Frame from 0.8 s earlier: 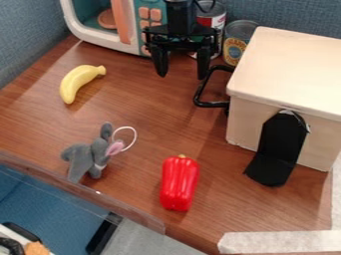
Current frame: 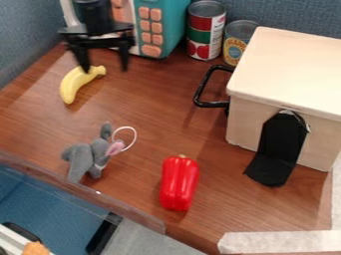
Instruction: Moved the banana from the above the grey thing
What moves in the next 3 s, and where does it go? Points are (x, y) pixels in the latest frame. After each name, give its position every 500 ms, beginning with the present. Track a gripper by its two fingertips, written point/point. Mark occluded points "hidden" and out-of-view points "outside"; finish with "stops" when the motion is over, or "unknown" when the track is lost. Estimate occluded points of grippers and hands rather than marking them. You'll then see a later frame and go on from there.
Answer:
yellow toy banana: (78, 80) (78, 80) (76, 80) (94, 76) (127, 76) (154, 89) (151, 95)
black robot gripper: (86, 72)/(125, 70) (57, 79)/(93, 78) (55, 91)/(84, 92) (77, 91)/(102, 92) (110, 92)/(135, 93) (135, 103)/(160, 106) (129, 107)/(158, 111)

